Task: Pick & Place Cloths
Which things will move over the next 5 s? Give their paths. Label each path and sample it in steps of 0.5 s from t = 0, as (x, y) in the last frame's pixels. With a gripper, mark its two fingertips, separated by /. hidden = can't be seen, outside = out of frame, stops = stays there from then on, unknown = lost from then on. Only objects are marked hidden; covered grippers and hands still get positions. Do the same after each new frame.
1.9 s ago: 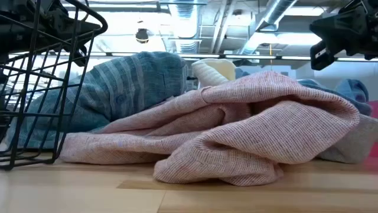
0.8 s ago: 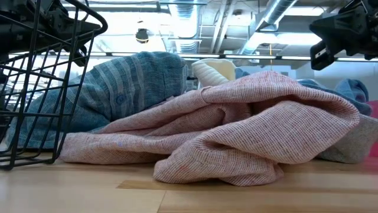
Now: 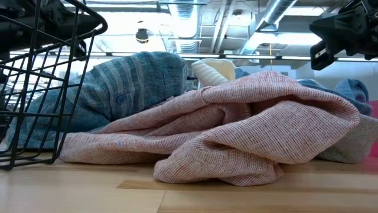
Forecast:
blue striped shirt: (103, 101) (103, 101) (103, 101) (103, 101) (103, 101) (103, 101) (103, 101) (103, 101) (97, 104) (84, 112) (86, 103)
black wire basket: (43, 84) (43, 84) (43, 84) (43, 84) (43, 84) (43, 84) (43, 84) (43, 84) (44, 84) (51, 84) (58, 86)
robot's left gripper: (102, 14)/(102, 13) outside outside outside outside outside (174, 17)/(175, 6) (177, 34)/(177, 25) (161, 65)/(161, 63) (133, 94)/(131, 96) (135, 83)/(135, 83)
robot's right gripper: (311, 26)/(310, 27) (314, 11)/(312, 12) outside outside outside outside/(303, 4) outside/(301, 8) outside/(300, 10) outside/(298, 15) stops

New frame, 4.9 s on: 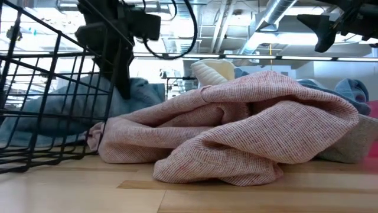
blue striped shirt: (83, 111) (99, 71) (93, 44) (52, 37) (12, 33) (8, 31) (5, 53) (2, 91) (2, 109) (3, 113) (3, 114)
black wire basket: (58, 86) (58, 86) (53, 85) (41, 84) (28, 82) stops
robot's left gripper: (132, 91)/(132, 91) (144, 22)/(144, 22) outside outside outside outside outside outside outside outside (202, 45)/(210, 32)
robot's right gripper: outside/(297, 16) outside/(297, 16) (305, 1)/(296, 19) (304, 3)/(296, 21) (302, 7)/(295, 25) (300, 10)/(294, 27) stops

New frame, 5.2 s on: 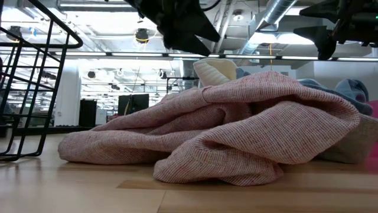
cream sock with gray stripes: (214, 78) (211, 84) (209, 70) (207, 55) (204, 43) (203, 40) (237, 37) (325, 33) hidden hidden hidden
robot's left gripper: (212, 49)/(222, 36) (212, 82)/(222, 80) (215, 51)/(215, 51) (202, 5)/(202, 5) outside outside outside outside outside outside outside
robot's right gripper: (299, 13)/(294, 30) (299, 13)/(294, 30) (295, 19)/(292, 32) (254, 7)/(255, 17) (200, 1)/(200, 9) (192, 9)/(191, 11) (227, 2)/(227, 3) outside outside outside outside

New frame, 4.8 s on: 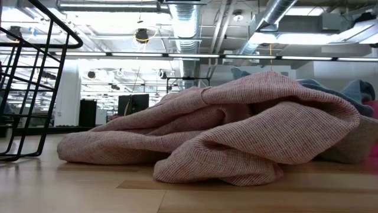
gray sock with pink patches: (341, 136) (341, 136) (341, 136) (341, 136) (341, 136) (341, 136) (320, 104) (311, 63) (330, 52) hidden hidden
robot's right gripper: outside outside (363, 50)/(346, 61) (323, 67)/(301, 76) (282, 86)/(285, 88) (279, 117)/(288, 112) (277, 81)/(277, 82) outside outside outside outside

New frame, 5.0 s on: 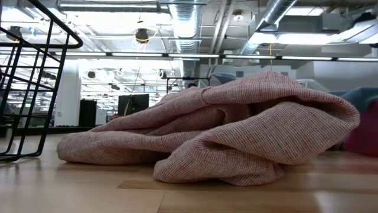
blue sock: (319, 99) (319, 99) (319, 99) (319, 99) (319, 100) (320, 94) (334, 50) hidden hidden hidden hidden
robot's right gripper: outside outside outside outside (328, 94)/(303, 101) (318, 111)/(316, 111) (335, 41)/(335, 41) outside outside outside (321, 86)/(341, 85)

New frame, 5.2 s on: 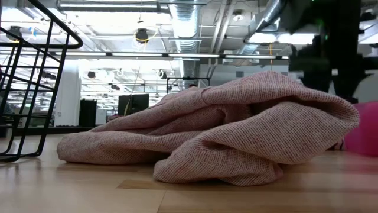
white sock with dark markings: (328, 141) (328, 141) (321, 122) (312, 98) hidden hidden hidden hidden hidden hidden hidden
pink woven shirt: (221, 130) (221, 130) (221, 130) (221, 130) (221, 130) (221, 130) (221, 130) (221, 130) (220, 128) (210, 120) (200, 111)
robot's right gripper: (319, 110)/(340, 108) (317, 142)/(337, 141) (304, 127)/(305, 127) (323, 43)/(323, 43) outside outside outside (292, 38)/(308, 60) (262, 94)/(289, 111) (236, 130)/(253, 140) (217, 66)/(219, 68)

